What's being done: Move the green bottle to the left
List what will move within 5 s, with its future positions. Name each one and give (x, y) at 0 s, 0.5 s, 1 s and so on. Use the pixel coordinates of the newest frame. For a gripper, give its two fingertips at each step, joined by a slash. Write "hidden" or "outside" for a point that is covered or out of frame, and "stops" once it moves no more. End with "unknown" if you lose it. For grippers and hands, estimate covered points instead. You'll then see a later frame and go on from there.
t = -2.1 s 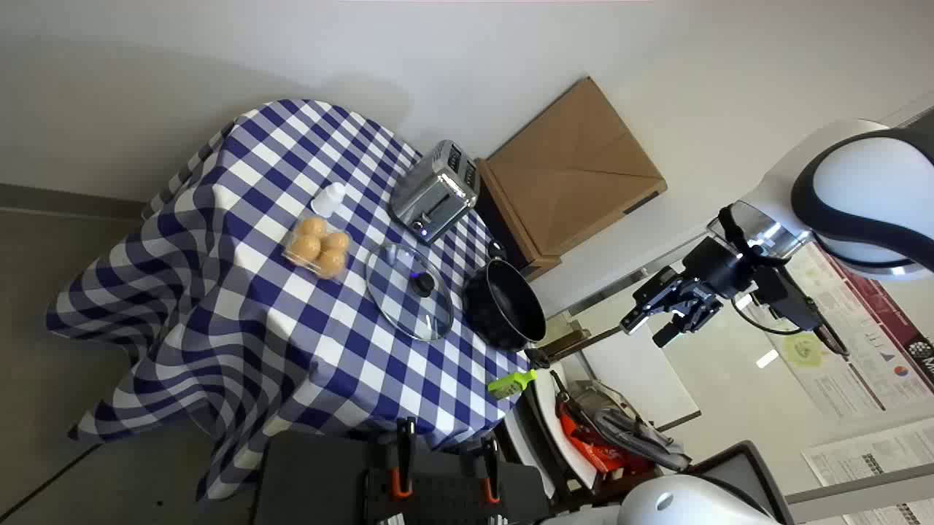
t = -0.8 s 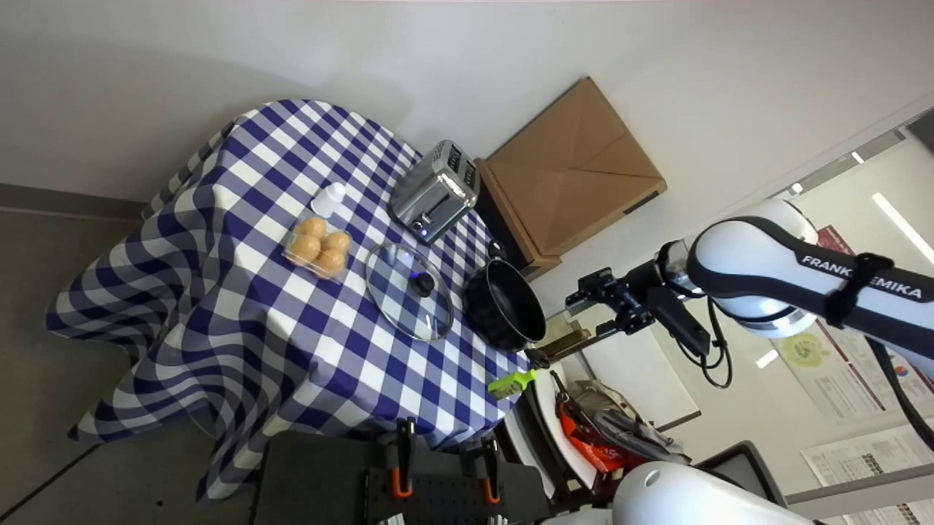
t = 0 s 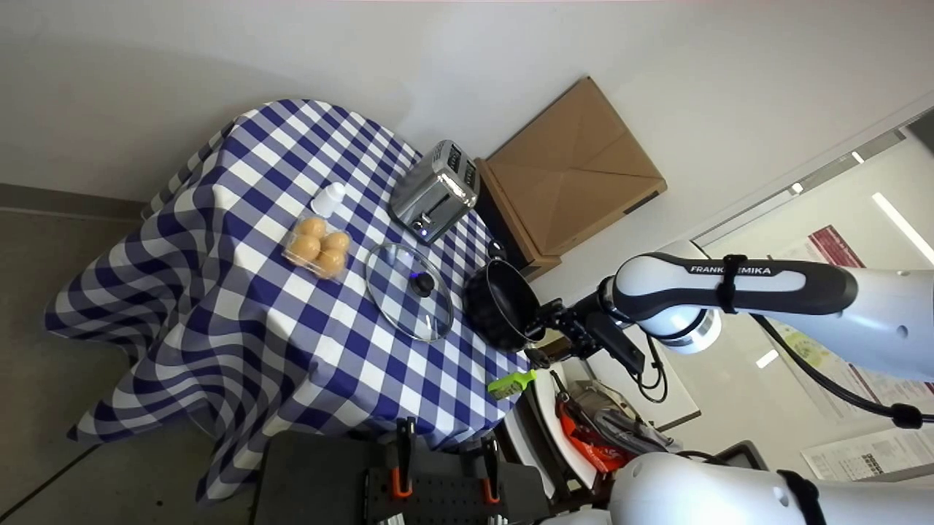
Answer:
green bottle: (511, 384) (511, 384) (511, 384) (511, 384) (511, 384) (513, 381) (522, 362) (544, 290) (553, 222) (544, 175) (512, 172)
gripper: (555, 356)/(527, 333) (549, 383)/(521, 360) (548, 394)/(520, 369) (542, 389)/(513, 366) (533, 395)/(506, 375) (521, 390)/(507, 380) (527, 371)/(512, 362) (550, 299)/(537, 291) (571, 214)/(559, 204) (551, 179)/(539, 172) (521, 173)/(509, 170)

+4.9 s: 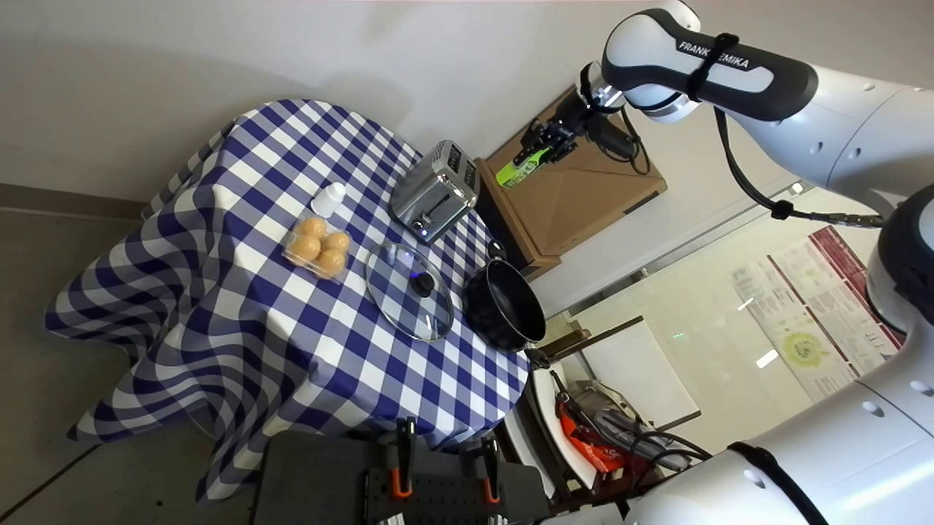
green bottle: (520, 166) (491, 188) (474, 197) (474, 197) (447, 160) (417, 154) (394, 166) (376, 172) (362, 178) stops
gripper: (529, 171)/(517, 167) (504, 186)/(491, 187) (486, 192)/(473, 195) (486, 192)/(473, 195) (461, 158)/(446, 159) (430, 154)/(414, 154) (407, 165)/(391, 165) (382, 170)/(365, 172) (374, 175)/(358, 176) (369, 179)/(353, 181) (366, 178)/(351, 179)

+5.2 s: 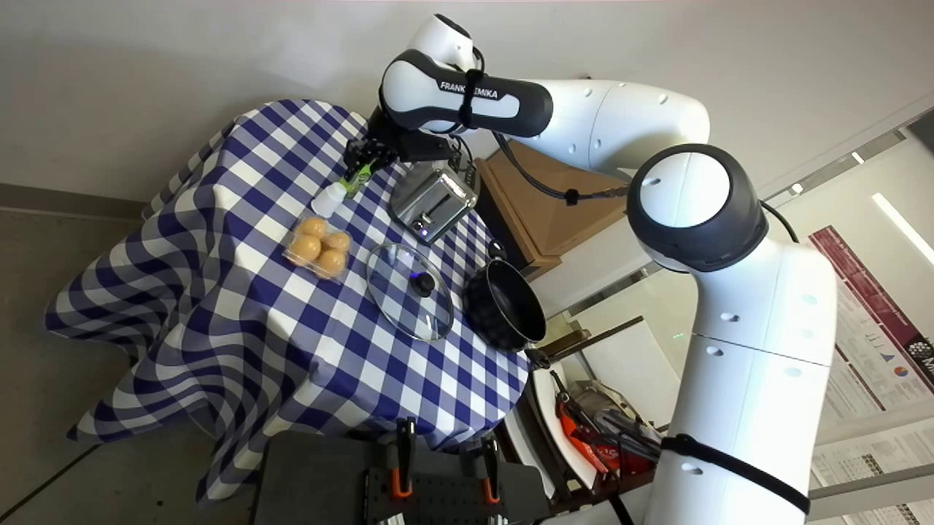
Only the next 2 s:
gripper: (365, 179)/(350, 181) (360, 184)/(345, 186) (367, 179)/(341, 182) (392, 164)/(361, 165) (454, 157)/(423, 147)

